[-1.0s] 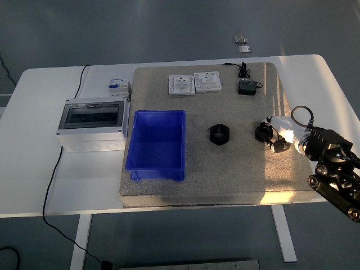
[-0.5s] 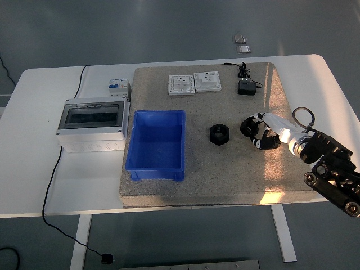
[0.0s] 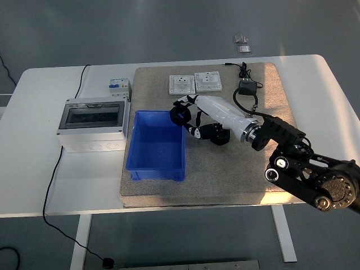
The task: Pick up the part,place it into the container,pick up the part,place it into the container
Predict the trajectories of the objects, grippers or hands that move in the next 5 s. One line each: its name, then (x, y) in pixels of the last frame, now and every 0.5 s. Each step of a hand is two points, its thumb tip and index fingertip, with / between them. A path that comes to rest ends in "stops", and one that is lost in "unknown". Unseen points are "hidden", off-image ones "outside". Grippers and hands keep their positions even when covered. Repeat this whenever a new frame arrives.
small black hex nut: (180, 115) (152, 135) (155, 144) (158, 147) (159, 146) (155, 144) (146, 139) stops
large black hex nut: (219, 134) hidden hidden hidden hidden hidden (219, 134) (219, 134) (219, 134) (220, 134) (180, 124)
white and black robot hand: (185, 125)/(175, 105) (160, 140)/(144, 127) (164, 148)/(147, 137) (167, 151)/(149, 141) (167, 150)/(148, 137) (174, 140)/(156, 120) (193, 117)/(179, 86) (211, 133)/(203, 100) (212, 145)/(210, 113) (214, 143)/(213, 122) (177, 135)/(171, 113)

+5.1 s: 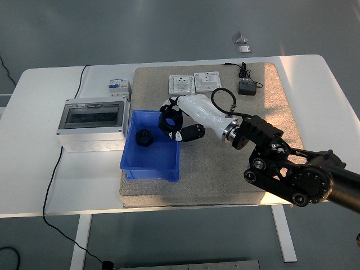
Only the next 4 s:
large black hex nut: (170, 121) (155, 149) (156, 156) (155, 160) stops
white and black robot hand: (168, 133)/(161, 110) (155, 162)/(143, 139) (156, 158)/(145, 139) (178, 126)/(169, 110) (246, 105)/(244, 91) (304, 105)/(303, 97) (311, 103)/(313, 97) (295, 106)/(307, 93) (295, 105)/(308, 92)

